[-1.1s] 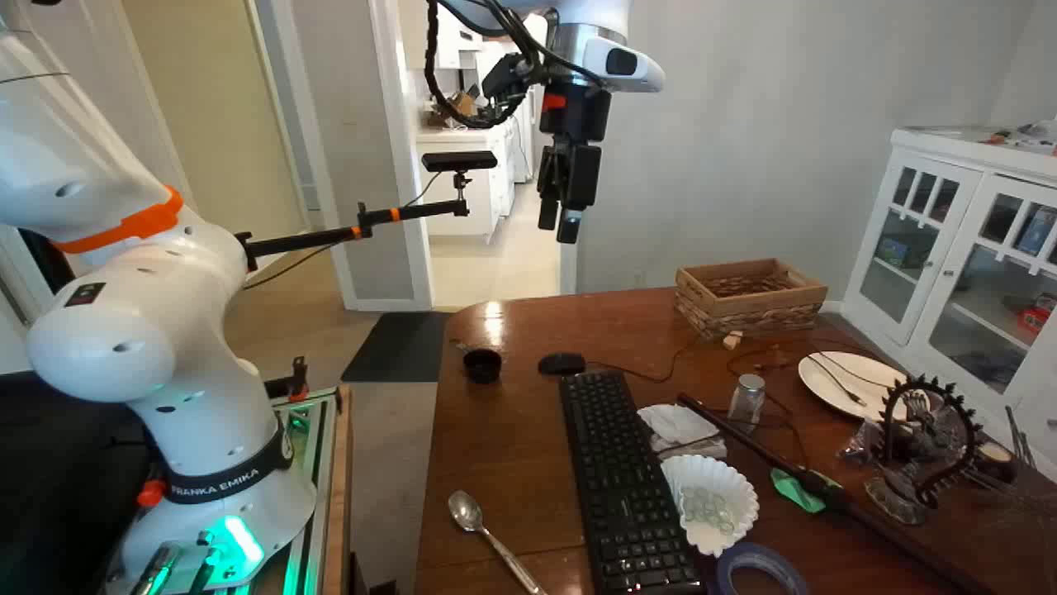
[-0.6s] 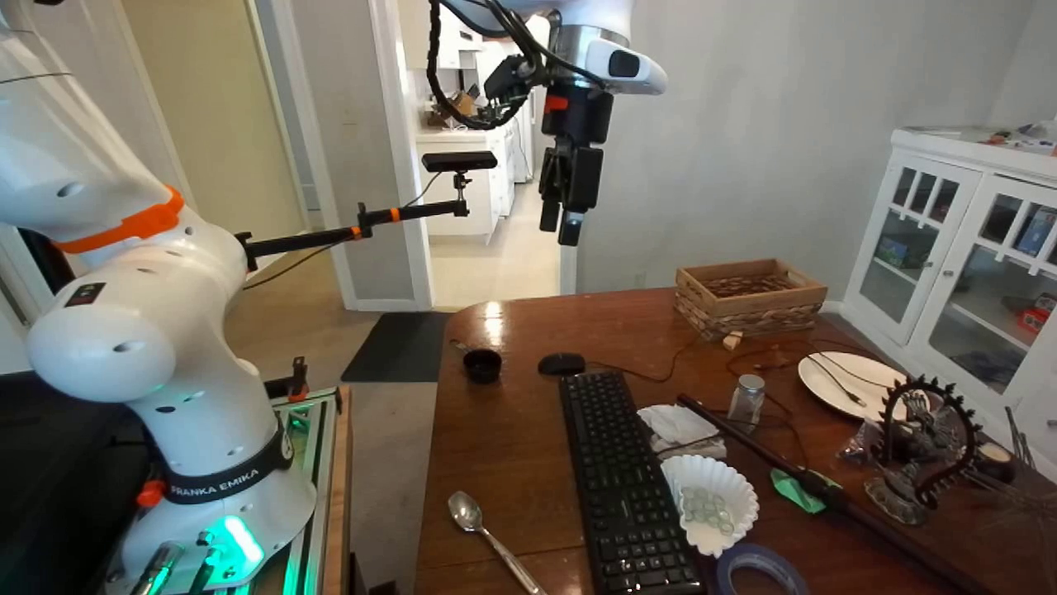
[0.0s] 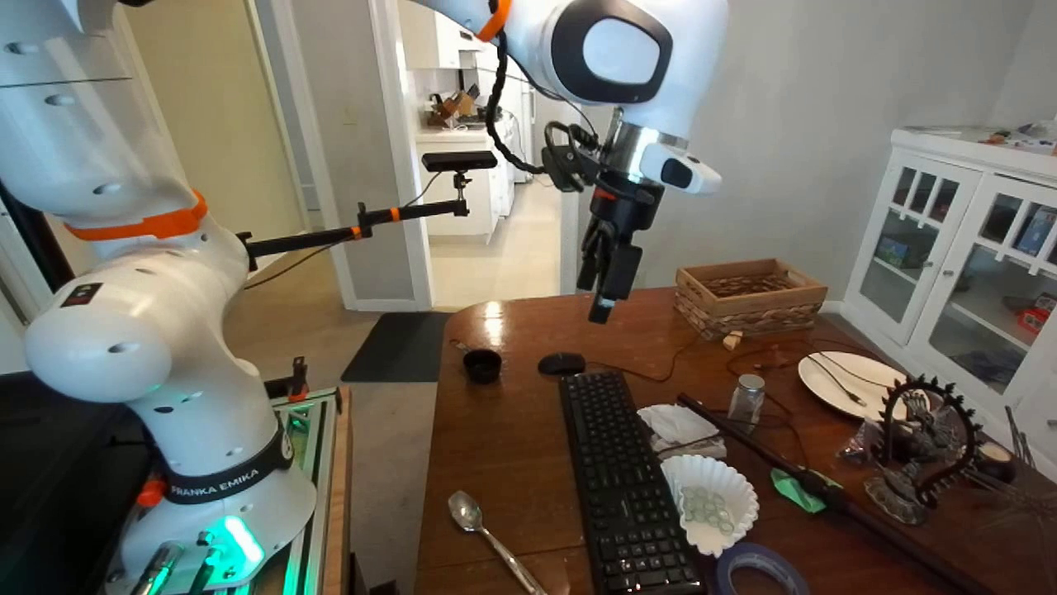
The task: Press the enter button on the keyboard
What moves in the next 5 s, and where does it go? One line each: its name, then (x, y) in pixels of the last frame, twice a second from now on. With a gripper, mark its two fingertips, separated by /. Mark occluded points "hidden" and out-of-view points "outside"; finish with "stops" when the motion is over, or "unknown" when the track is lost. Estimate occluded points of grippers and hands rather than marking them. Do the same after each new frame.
gripper: (597, 321)/(583, 292) (629, 364)/(619, 337) (614, 397)/(613, 391) (609, 414)/(609, 413) (612, 418)/(612, 418) (611, 446)/(611, 445) (616, 459)/(616, 459) (619, 466)/(619, 466) stops

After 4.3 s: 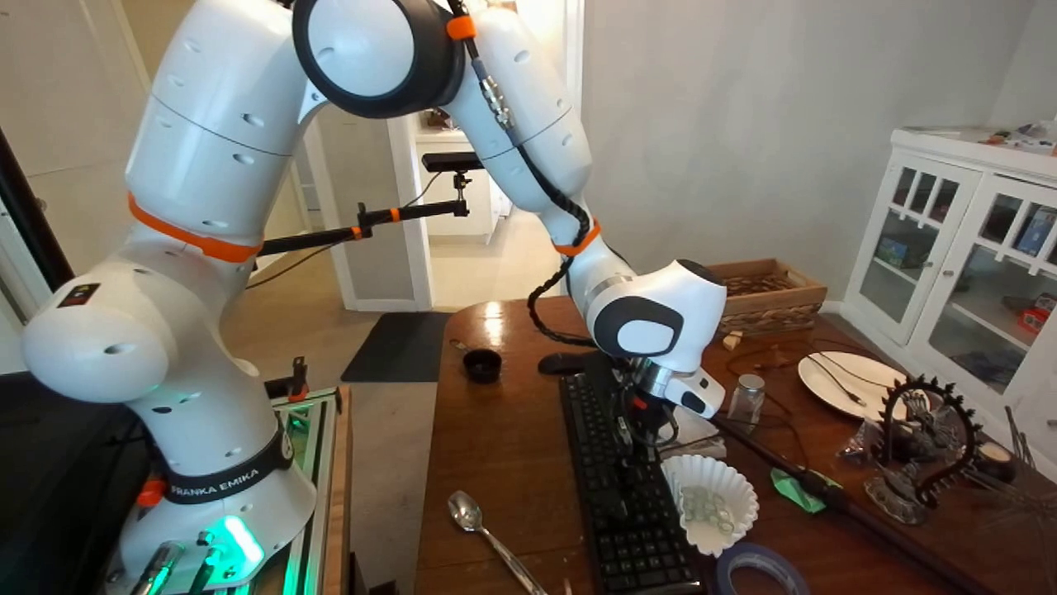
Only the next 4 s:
gripper: (621, 472)/(621, 472) (619, 472)/(619, 472) (616, 471)/(616, 471) (616, 472)/(616, 472) (611, 476)/(611, 476) (610, 477)/(610, 477) (611, 478)/(611, 478) (607, 444)/(607, 444) (597, 408)/(590, 388)

